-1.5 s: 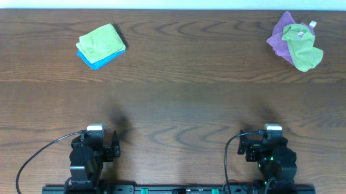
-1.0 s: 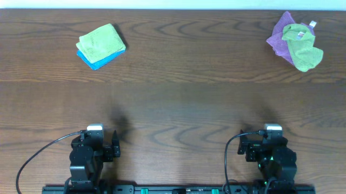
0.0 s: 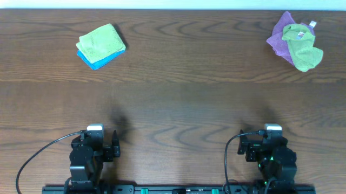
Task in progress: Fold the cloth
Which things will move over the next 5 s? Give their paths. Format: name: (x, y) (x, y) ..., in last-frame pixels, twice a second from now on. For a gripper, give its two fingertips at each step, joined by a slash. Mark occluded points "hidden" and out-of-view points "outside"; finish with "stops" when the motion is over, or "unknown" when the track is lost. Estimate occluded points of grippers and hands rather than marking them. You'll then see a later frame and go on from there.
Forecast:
robot's right gripper: (241, 131)/(269, 132) (243, 131)/(271, 132) (265, 111)/(295, 120) (279, 68)/(309, 81) (295, 48)/(322, 63) (302, 31)/(328, 45) (297, 34)/(317, 48) (295, 37)/(311, 51) (296, 36)/(309, 49) (303, 39)/(303, 39) (303, 36)/(303, 36)

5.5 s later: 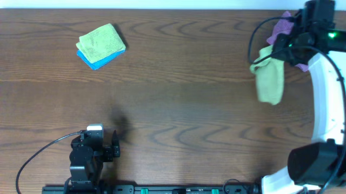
green cloth with tag: (269, 73) (232, 94) (205, 116) (194, 122) (194, 100) (199, 95) stops
robot's right gripper: (275, 54)/(275, 54) (223, 73)/(223, 73) (211, 112)/(211, 112) (186, 132)/(186, 132) (200, 78)/(203, 77) (230, 52)/(259, 53) (197, 74)/(215, 75) (180, 84)/(194, 87) (175, 89)/(186, 90) (177, 87)/(187, 88) (181, 89)/(181, 89)

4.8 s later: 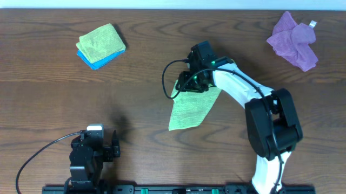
green cloth with tag: (198, 94) (196, 92) (179, 86) (165, 83) (163, 82) (163, 82) (163, 82) (167, 86) (179, 94) (190, 101) (190, 101)
robot's right gripper: (176, 88)/(185, 89) (180, 87)/(180, 87) (163, 74)/(163, 74) (146, 65)/(155, 62) (160, 74)/(176, 71) (187, 82)/(202, 83) (186, 91)/(198, 93) (189, 89)/(189, 89) (210, 97)/(211, 97) (192, 93)/(205, 91) (219, 100)/(232, 106)

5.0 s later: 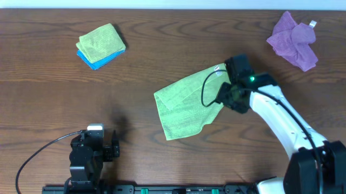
green cloth with tag: (190, 101) (190, 101) (190, 100) (188, 99) (184, 98) (181, 98) stops
robot's right gripper: (219, 100)/(232, 106) (210, 109)/(219, 115) (214, 109)/(214, 109) (208, 91)/(208, 91) (184, 100)/(187, 100) (165, 92)/(173, 91) (179, 85)/(190, 84) (187, 78)/(196, 78) (183, 83)/(191, 83) (184, 89)/(191, 87) (182, 88)/(191, 85)

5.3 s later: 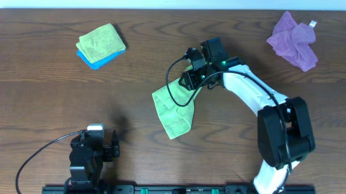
green cloth with tag: (181, 98) (181, 98) (181, 98) (181, 98) (182, 98) (186, 99) (190, 99) (193, 103) (198, 105) stops
robot's left gripper: (87, 131)/(114, 131) (87, 131)/(114, 131) (87, 131)/(114, 131) (87, 131)/(114, 131) (89, 130)/(116, 130) (100, 126)/(123, 124) (108, 120)/(129, 116) (126, 105)/(143, 95) (141, 111)/(154, 96) (154, 123)/(170, 109) (158, 132)/(171, 117)
robot's right gripper: (179, 83)/(188, 79) (182, 85)/(191, 81) (183, 85)/(191, 81) (184, 87)/(185, 87) (190, 82)/(190, 82) (209, 90)/(209, 90) (219, 98)/(219, 98) (221, 112)/(221, 112) (233, 106)/(233, 106) stops

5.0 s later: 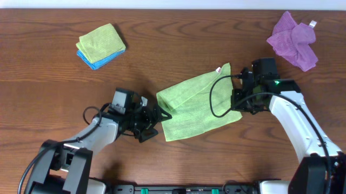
green cloth with tag: (199, 105) (199, 105) (199, 105) (201, 100) (204, 86) (192, 50) (195, 33) (195, 39) (193, 50) (191, 74) (191, 87)
robot's left gripper: (158, 132)/(171, 117) (166, 137)/(178, 123) (167, 132)/(175, 123) (177, 118)/(177, 117) (176, 73)/(176, 73) (161, 35)/(161, 35) (157, 22)/(157, 22) (155, 21)/(155, 20) (160, 39)/(160, 39) (154, 77)/(155, 77) (159, 91)/(159, 91)
robot's right gripper: (232, 104)/(232, 104) (231, 104)/(231, 104) (231, 104)/(231, 104) (230, 105)/(230, 105) (224, 81)/(224, 81) (229, 40)/(229, 40) (233, 28)/(233, 28) (234, 26)/(234, 26) (230, 54)/(230, 54) (229, 74)/(229, 74) (228, 92)/(228, 92)

